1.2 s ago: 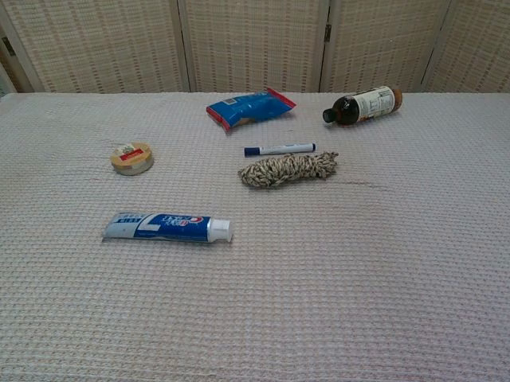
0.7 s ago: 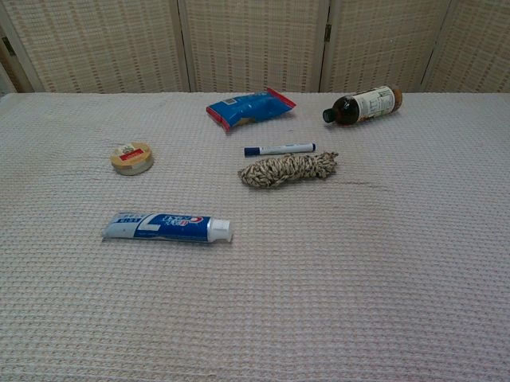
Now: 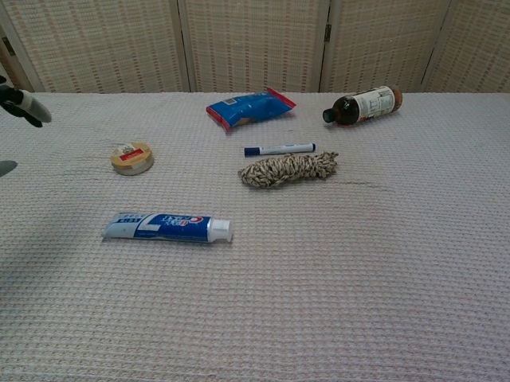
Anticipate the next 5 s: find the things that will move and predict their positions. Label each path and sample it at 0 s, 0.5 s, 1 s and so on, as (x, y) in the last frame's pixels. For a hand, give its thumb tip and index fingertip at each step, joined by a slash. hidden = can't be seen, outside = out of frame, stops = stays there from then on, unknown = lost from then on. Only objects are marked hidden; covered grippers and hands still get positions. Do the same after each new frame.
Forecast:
blue and white toothpaste tube: (169, 228) (169, 228) (169, 228) (168, 228) (168, 219) (175, 194) (196, 157) (216, 138) (225, 131) (225, 132) (220, 134)
left robot hand: (16, 164)/(49, 120) (131, 222)/(167, 171) (153, 239)/(180, 201) (159, 245)/(176, 214) (165, 233)/(174, 207) (175, 207)/(179, 180) (194, 173)/(197, 140) (212, 156)/(216, 119) (221, 151)/(225, 111) (222, 152)/(225, 113) (217, 155)/(220, 115)
right robot hand: outside outside outside outside outside outside outside (375, 134)/(313, 21) (308, 123)/(246, 10) (303, 114)/(243, 3) (302, 104)/(244, 0)

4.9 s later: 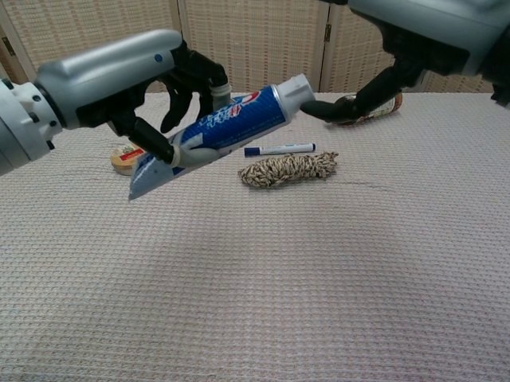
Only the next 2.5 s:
blue and white toothpaste tube: (222, 133) (214, 139) (202, 155) (180, 172) (193, 215) (197, 222)
left robot hand: (218, 154)/(222, 114) (214, 160)/(216, 120) (201, 173)/(206, 138) (181, 188)/(186, 158) (183, 226)/(206, 199) (127, 169)/(156, 120)
right robot hand: (301, 107)/(241, 0) (308, 92)/(253, 0) (341, 85)/(292, 0) (398, 87)/(351, 0) (471, 99)/(433, 0) outside

